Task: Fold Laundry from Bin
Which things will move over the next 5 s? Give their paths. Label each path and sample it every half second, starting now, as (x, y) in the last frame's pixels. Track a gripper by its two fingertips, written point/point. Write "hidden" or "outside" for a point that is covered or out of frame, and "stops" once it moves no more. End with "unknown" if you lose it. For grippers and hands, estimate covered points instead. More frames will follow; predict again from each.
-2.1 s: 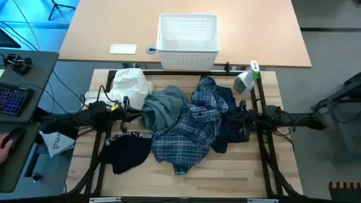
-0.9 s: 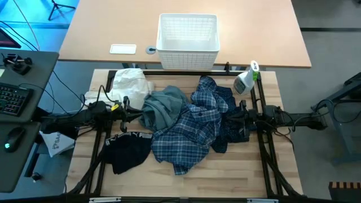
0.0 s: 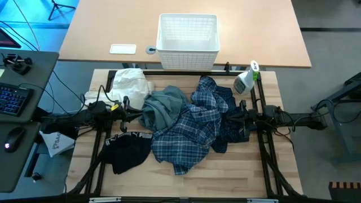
robot's right gripper: (226, 119)/(226, 119) (226, 119)/(226, 119) (226, 116)/(226, 116) (244, 103)/(244, 103) (218, 111)/(218, 109) (222, 121)/(226, 117) (220, 117)/(223, 113) (176, 114)/(177, 113) (216, 111)/(219, 105) (219, 105)/(220, 103) (197, 98)/(197, 98)

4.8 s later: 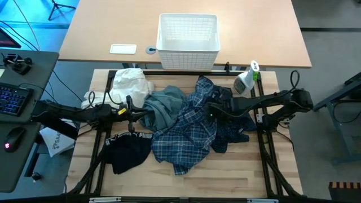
blue plaid shirt: (188, 127) (184, 129) (184, 131) (188, 129) (188, 129) (188, 129) (188, 128) (184, 127) (175, 126) (168, 123) (165, 127)
robot's left gripper: (148, 111)/(149, 113) (150, 110)/(150, 112) (151, 112)/(152, 114) (152, 113)/(153, 115) (166, 113)/(166, 115) (200, 119)/(200, 125) (210, 110)/(209, 115) (191, 102)/(191, 102) (154, 112)/(154, 112) (145, 94)/(145, 94) (142, 90)/(143, 92)
robot's right gripper: (209, 100)/(209, 100) (184, 105)/(184, 105) (200, 122)/(200, 122) (207, 143)/(211, 138) (209, 141)/(212, 137) (225, 131)/(230, 127) (225, 138)/(230, 135) (211, 144)/(214, 139) (199, 133)/(203, 128) (175, 131)/(176, 126) (158, 145)/(158, 140)

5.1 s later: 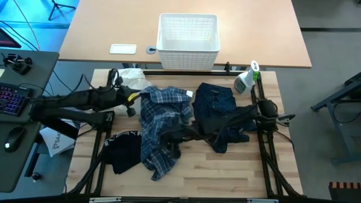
blue plaid shirt: (164, 127) (165, 128) (165, 128) (162, 128) (160, 128) (160, 128) (163, 124) (161, 131) (156, 144) (157, 142) (199, 105)
robot's left gripper: (142, 92)/(143, 95) (152, 123)/(152, 123) (179, 131)/(179, 133) (145, 118)/(145, 118) (140, 116)/(141, 119) (149, 105)/(152, 111) (151, 84)/(151, 84) (149, 105)/(149, 105) (145, 100)/(145, 100) (147, 99)/(147, 99) (119, 69)/(119, 69)
robot's right gripper: (161, 146)/(161, 139) (177, 145)/(178, 138) (197, 127)/(201, 123) (194, 132)/(197, 127) (188, 128)/(190, 123) (187, 128)/(189, 122) (188, 121)/(191, 117) (193, 112)/(197, 104) (183, 129)/(185, 121) (195, 106)/(196, 106) (286, 89)/(286, 89)

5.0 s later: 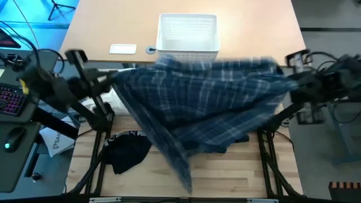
blue plaid shirt: (199, 105) (178, 106) (185, 91) (208, 116) (174, 124) (180, 131) (188, 128) (179, 117) (177, 125) stops
robot's left gripper: (119, 69)/(119, 69) (125, 63)/(125, 63) (73, 76)/(73, 76) (85, 76)/(85, 76) (106, 58)/(106, 58) (120, 106)/(120, 106) (122, 62)/(122, 62) (129, 50)/(129, 50) (137, 68)/(137, 68) (139, 57)/(139, 58) (133, 55)/(137, 59)
robot's right gripper: (286, 89)/(286, 89) (231, 77)/(231, 77) (308, 86)/(308, 86) (327, 82)/(327, 82) (226, 70)/(226, 70) (244, 112)/(244, 112) (245, 62)/(245, 62) (225, 57)/(225, 57) (216, 84)/(216, 84) (217, 68)/(219, 67) (219, 89)/(224, 85)

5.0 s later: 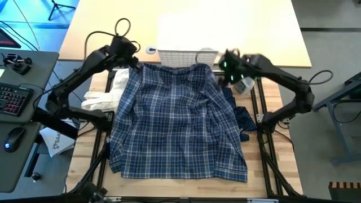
blue plaid shirt: (177, 125) (177, 125) (177, 125) (175, 124) (172, 123) stops
robot's left gripper: (133, 55)/(137, 59) (149, 71)/(152, 74) (158, 80)/(160, 84) (164, 83)/(166, 87) (168, 84)/(169, 89) (168, 86)/(169, 90) (186, 91)/(187, 96) (195, 111)/(193, 117) (201, 118)/(200, 123) (195, 104)/(195, 105) (175, 96)/(175, 97)
robot's right gripper: (219, 89)/(224, 85) (239, 138)/(244, 137) (239, 158)/(244, 156) (247, 153)/(248, 153) (217, 132)/(217, 132) (231, 152)/(231, 152) (214, 151)/(214, 151) (230, 148)/(230, 148) (230, 127)/(230, 127) (224, 135)/(224, 135) (224, 169)/(228, 164)

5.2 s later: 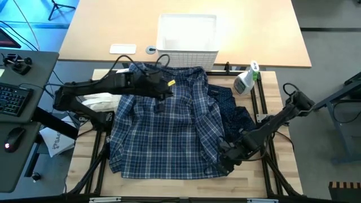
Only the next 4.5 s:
robot's left gripper: (173, 94)/(173, 95) (170, 95)/(170, 96) (171, 96)/(171, 97) (174, 97)/(174, 98) (178, 97)/(179, 98) (177, 94)/(177, 96) (153, 82)/(154, 83) (133, 85)/(133, 87) (139, 94)/(139, 95) (182, 103)/(182, 106)
robot's right gripper: (227, 170)/(233, 165) (227, 165)/(232, 165) (225, 160)/(226, 160) (226, 166)/(226, 166) (228, 128)/(228, 128) (227, 139)/(227, 139) (187, 119)/(187, 119) (165, 159)/(165, 159) (181, 131)/(182, 130) (225, 106)/(227, 106)

